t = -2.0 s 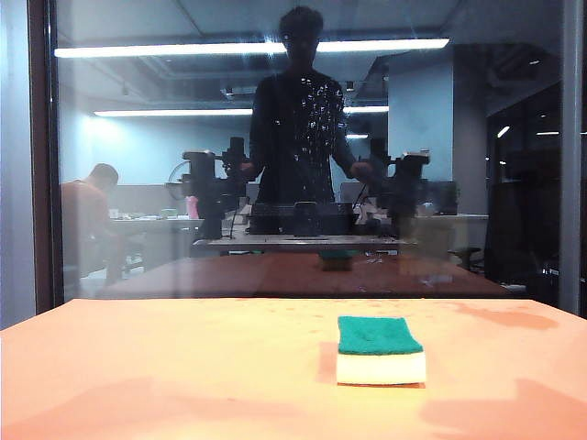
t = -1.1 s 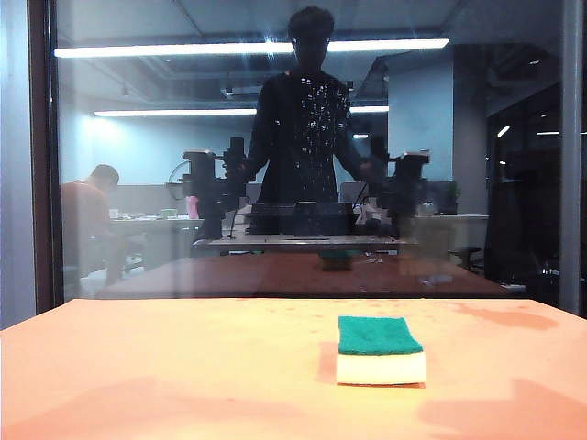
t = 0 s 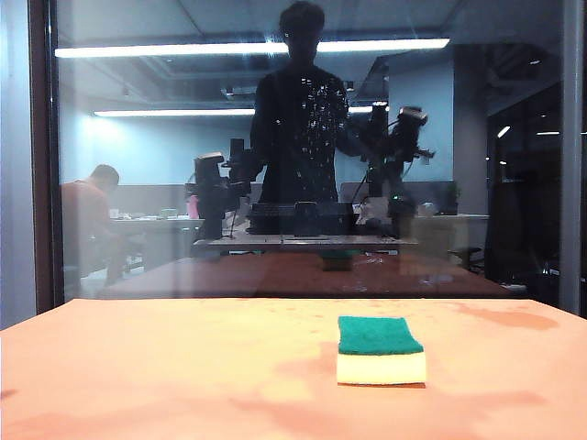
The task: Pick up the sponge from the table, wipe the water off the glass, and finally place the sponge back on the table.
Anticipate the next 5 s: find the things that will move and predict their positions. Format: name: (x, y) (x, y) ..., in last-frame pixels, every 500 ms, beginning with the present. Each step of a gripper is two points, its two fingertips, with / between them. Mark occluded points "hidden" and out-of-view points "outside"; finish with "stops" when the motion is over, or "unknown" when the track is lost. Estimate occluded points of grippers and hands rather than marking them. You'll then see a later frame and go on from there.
green and yellow sponge: (380, 351) (380, 351) (380, 351) (380, 351) (380, 351) (373, 351) (371, 343) (347, 235) (348, 162) (363, 113) (363, 85)
robot's left gripper: (12, 175)/(12, 175) (17, 201)/(17, 201) (17, 208)/(17, 208) (17, 212)/(17, 212) (17, 212)/(17, 212) (17, 212)/(17, 212) (17, 212)/(17, 212) (17, 212)/(17, 212) (14, 207)/(14, 207) (15, 181)/(15, 181) (14, 171)/(14, 171)
robot's right gripper: outside (501, 104)/(545, 151) (410, 212)/(479, 280) (372, 258)/(438, 313) (350, 312)/(420, 359) (373, 349)/(380, 353) (373, 343)/(378, 345) (348, 225)/(352, 227) (346, 154)/(349, 155) (367, 100)/(370, 102) (362, 67)/(365, 68)

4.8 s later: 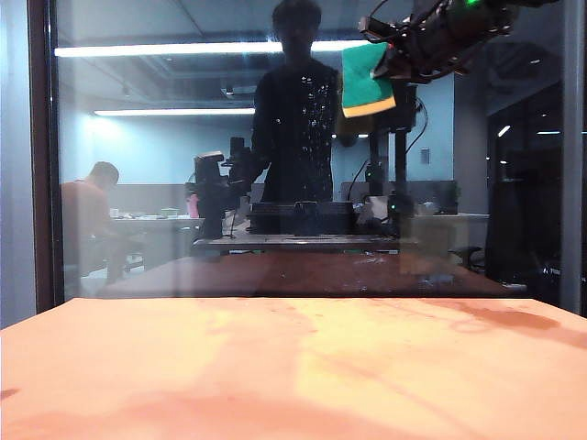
green and yellow sponge: (367, 80) (356, 95) (362, 142) (357, 120) (340, 122) (336, 115) (338, 108) (330, 146) (323, 116) (320, 84) (312, 129)
robot's right gripper: (370, 70)/(373, 72) (358, 87)/(361, 88) (363, 141)/(365, 141) (357, 106)/(360, 106) (342, 78)/(345, 79) (340, 167)/(343, 168) (345, 58)/(347, 59) (329, 106)/(331, 106) (323, 130)/(326, 130) (327, 55)/(330, 56) (307, 124)/(309, 125)

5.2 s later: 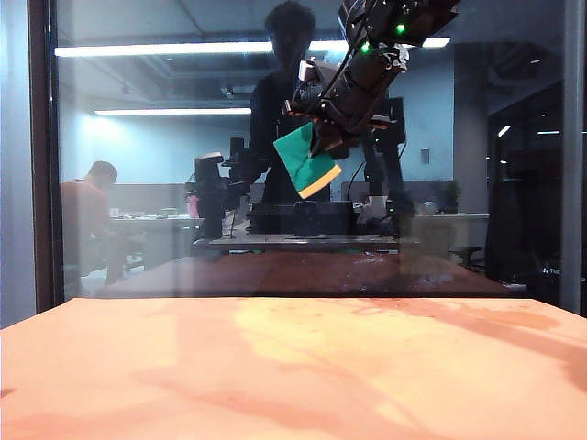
green and yellow sponge: (307, 159) (315, 77) (312, 101) (314, 145) (320, 98) (319, 119) (325, 94) (338, 39) (401, 14) hidden hidden
robot's right gripper: (308, 152)/(311, 152) (318, 68)/(321, 68) (312, 110)/(315, 110) (315, 136)/(318, 136) (335, 38)/(338, 39) (323, 135)/(326, 135) (327, 79)/(330, 80) (339, 29)/(342, 29) outside outside outside

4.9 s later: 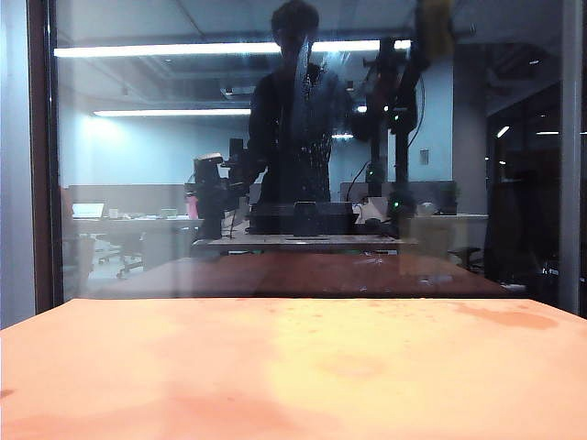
green and yellow sponge: hidden (561, 27) (508, 105) (424, 192) (370, 267) (361, 324) (344, 347) (343, 354) stops
robot's left gripper: (11, 183)/(11, 183) (11, 183)/(11, 183) (11, 182)/(11, 182) (11, 180)/(11, 180) (11, 180)/(11, 180) (11, 180)/(11, 180) (11, 180)/(11, 180) (11, 180)/(11, 180) (11, 180)/(11, 180) (11, 180)/(11, 180) outside
robot's right gripper: outside outside (513, 95)/(517, 97) (427, 192)/(431, 194) (372, 274)/(376, 277) (359, 319)/(367, 327) (340, 292)/(369, 323) (362, 272)/(365, 275) (442, 162)/(445, 164) (571, 61)/(575, 61) outside

